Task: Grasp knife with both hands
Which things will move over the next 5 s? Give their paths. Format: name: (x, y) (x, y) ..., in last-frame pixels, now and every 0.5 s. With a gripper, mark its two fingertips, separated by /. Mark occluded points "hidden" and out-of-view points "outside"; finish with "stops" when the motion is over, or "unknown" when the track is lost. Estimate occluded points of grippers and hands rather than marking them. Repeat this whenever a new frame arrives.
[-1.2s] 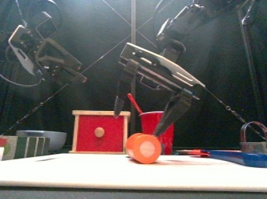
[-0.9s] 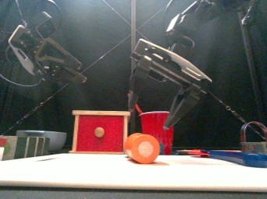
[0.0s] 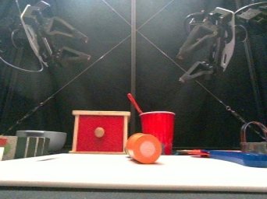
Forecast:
red plastic knife: (149, 124) (149, 124) (149, 124) (149, 124) (149, 124) (149, 124) (149, 124) (150, 123) (153, 118) (155, 109) (163, 93)
orange toy carrot: (144, 148) (152, 148) stops
robot's left gripper: (84, 55)/(80, 38) (84, 59)/(81, 43) (84, 60)/(82, 44) (82, 63)/(78, 49) (82, 72)/(84, 58) (82, 72)/(83, 59) (81, 73)/(82, 60) stops
robot's right gripper: (181, 55)/(184, 77) (179, 61)/(183, 81) (162, 69)/(172, 81) (163, 70)/(170, 78) (160, 88)/(158, 97) (142, 91)/(140, 100) (133, 91)/(131, 101) (131, 94)/(130, 103) (140, 91)/(140, 96) (146, 84)/(148, 89) (158, 68)/(162, 73)

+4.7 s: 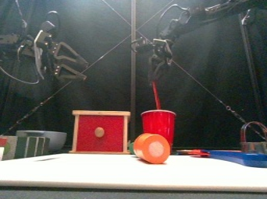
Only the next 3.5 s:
red plastic knife: (158, 102) (167, 86) (150, 84) (137, 84) (128, 82) (126, 81) (129, 77) (131, 77)
robot's left gripper: (80, 74)/(82, 61) (82, 71)/(82, 59) (94, 72)/(95, 64) (115, 76)/(117, 70) (113, 80)/(117, 79) (112, 83)/(114, 82) (103, 70)/(102, 68) (100, 72)/(98, 69)
robot's right gripper: (151, 76)/(153, 82) (160, 59)/(165, 66) (160, 59)/(166, 70) (148, 61)/(153, 73) (146, 56)/(151, 69) (145, 54)/(150, 67) (159, 63)/(163, 77) (178, 70)/(181, 89)

